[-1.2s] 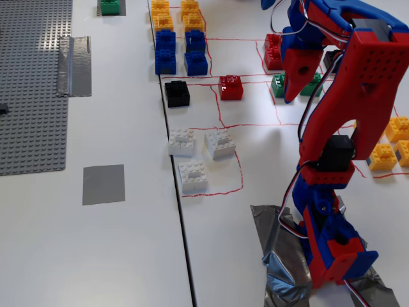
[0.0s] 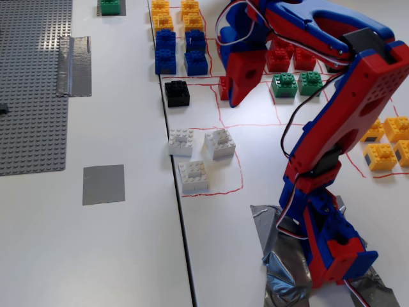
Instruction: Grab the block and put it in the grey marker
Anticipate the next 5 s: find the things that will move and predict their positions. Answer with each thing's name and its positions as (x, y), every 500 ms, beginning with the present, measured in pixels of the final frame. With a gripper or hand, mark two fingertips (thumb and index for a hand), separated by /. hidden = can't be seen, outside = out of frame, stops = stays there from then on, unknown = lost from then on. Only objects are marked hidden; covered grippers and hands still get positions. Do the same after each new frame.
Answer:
black block: (177, 93) (177, 93) (177, 93) (177, 93) (177, 93) (176, 93) (175, 93) (164, 95) (138, 106) (119, 145) (122, 174)
red and blue gripper: (233, 107)/(229, 93) (221, 99)/(217, 86) (209, 92)/(206, 79) (206, 98)/(199, 81) (201, 101)/(192, 80) (194, 103)/(183, 82) (188, 105)/(174, 85) (176, 106)/(158, 87) (155, 114)/(131, 97) (138, 147)/(104, 139) (140, 174)/(105, 171)
human hand: outside outside outside outside (305, 8)/(291, 6) (305, 6)/(291, 8) (305, 5)/(291, 10) (314, 8)/(297, 14) (329, 15)/(306, 19) (320, 14)/(292, 19) (317, 26)/(274, 24)

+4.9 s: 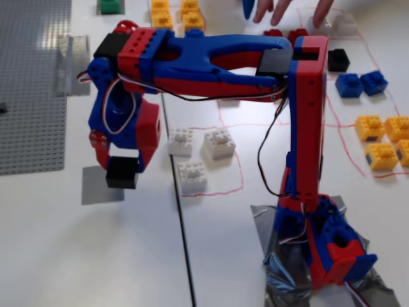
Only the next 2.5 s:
black block: (122, 172) (119, 180) (114, 187) stops
red and blue gripper: (141, 171)/(105, 169) (137, 178)/(104, 176) (134, 178)/(100, 178) (172, 134)/(147, 129) (209, 90)/(195, 81) (239, 55)/(233, 42)

